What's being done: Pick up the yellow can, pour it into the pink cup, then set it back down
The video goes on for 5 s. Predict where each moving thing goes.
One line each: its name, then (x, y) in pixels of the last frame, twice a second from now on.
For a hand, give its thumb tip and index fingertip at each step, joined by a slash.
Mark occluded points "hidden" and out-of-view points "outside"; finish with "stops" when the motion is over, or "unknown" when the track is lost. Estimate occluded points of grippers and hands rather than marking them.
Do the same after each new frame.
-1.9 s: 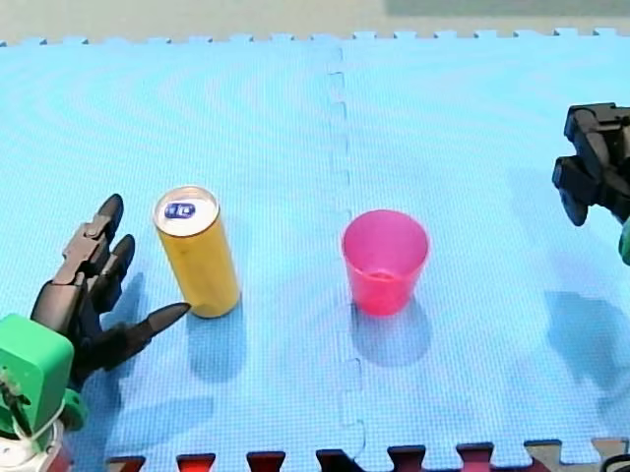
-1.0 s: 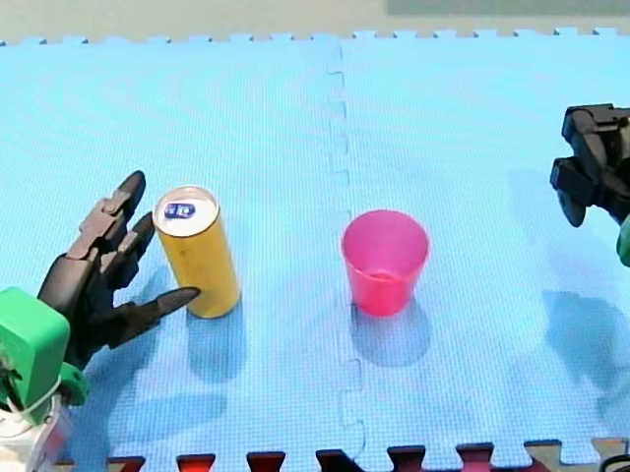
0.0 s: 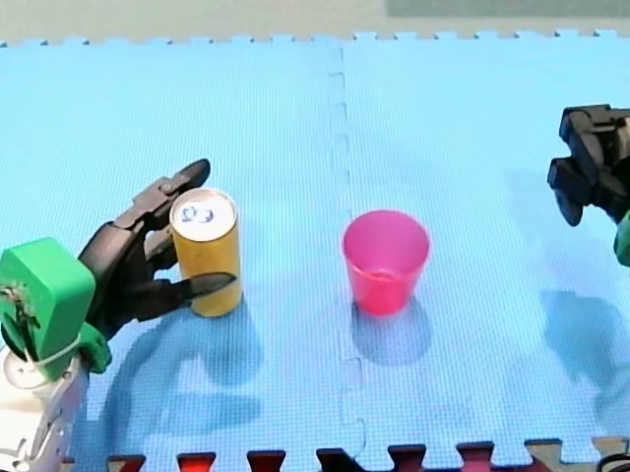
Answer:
yellow can: (208, 253) (214, 258) (211, 260) (206, 260) (206, 260) (204, 259) (189, 237) (181, 181) (196, 137) (228, 121) (262, 115)
left hand: (235, 277)/(207, 161) (218, 280)/(217, 171) (221, 276)/(227, 184) (228, 274)/(229, 192) (230, 276)/(225, 196) (228, 275)/(218, 197) (206, 244)/(194, 173) (206, 195)/(182, 116) (231, 166)/(202, 75) (266, 160)/(241, 62) (301, 157)/(282, 55)
right hand: (574, 224)/(595, 181) (576, 225)/(597, 181) (577, 226)/(598, 181) (579, 227)/(600, 182) (582, 228)/(602, 183) (584, 229)/(604, 185) (581, 231)/(602, 187) (573, 232)/(594, 187) (567, 232)/(588, 188) (563, 232)/(585, 188) (559, 232)/(582, 189)

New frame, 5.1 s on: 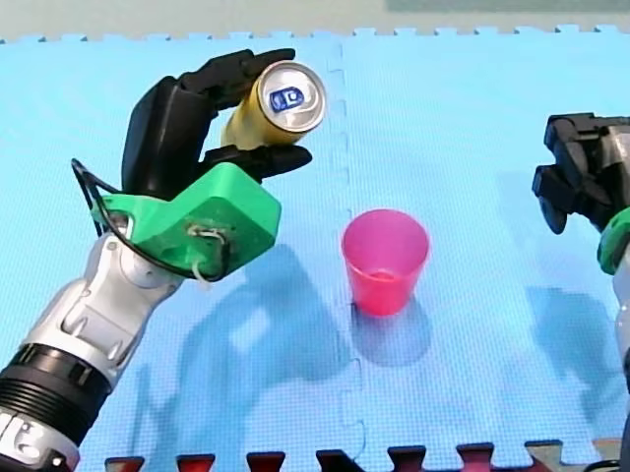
yellow can: (271, 113) (292, 117) (285, 135) (282, 139) (298, 139) (309, 137) (304, 138) (297, 135) stops
left hand: (310, 156)/(293, 53) (328, 164)/(325, 59) (314, 181)/(324, 83) (312, 189)/(330, 93) (329, 191)/(352, 95) (335, 190)/(371, 96) (323, 193)/(369, 108) (317, 194)/(365, 112) (314, 194)/(362, 113) (315, 193)/(364, 112) (319, 189)/(362, 105)

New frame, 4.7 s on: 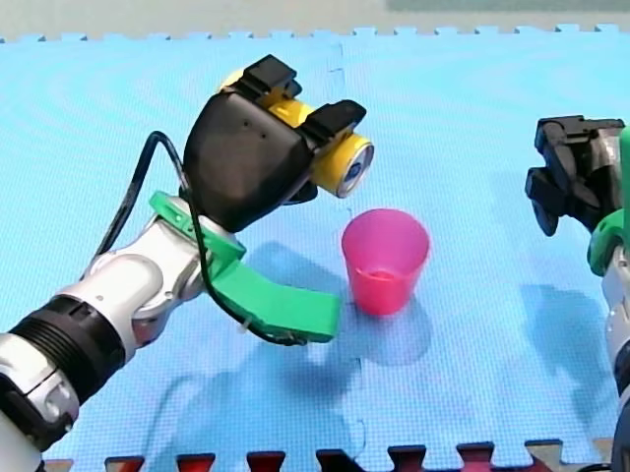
yellow can: (296, 133) (298, 133) (299, 133) (278, 130) (238, 131) (226, 156) (223, 181) (217, 195) (201, 213) (191, 234) (186, 250)
left hand: (316, 192)/(364, 111) (320, 187)/(361, 102) (325, 183)/(358, 92) (308, 174)/(320, 76) (272, 168)/(253, 65) (262, 189)/(236, 90) (255, 207)/(226, 113) (244, 212)/(212, 124) (224, 224)/(188, 141) (217, 246)/(178, 165) (213, 262)/(173, 182)
right hand: (550, 235)/(572, 192) (551, 235)/(573, 192) (552, 235)/(574, 192) (553, 235)/(575, 192) (553, 236)/(577, 193) (555, 237)/(580, 193) (558, 238)/(582, 194) (559, 239)/(585, 195) (561, 237)/(587, 194) (565, 234)/(591, 190) (570, 230)/(596, 186)

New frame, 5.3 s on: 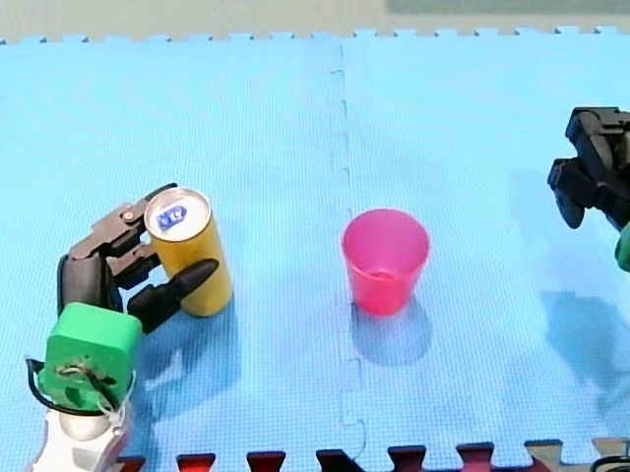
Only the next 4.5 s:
left hand: (217, 263)/(176, 185) (216, 261)/(175, 186) (222, 269)/(175, 191) (238, 303)/(162, 208) (236, 304)/(159, 201) (214, 295)/(150, 178) (181, 288)/(113, 173) (174, 298)/(107, 181) (176, 302)/(111, 183) (178, 302)/(114, 182)

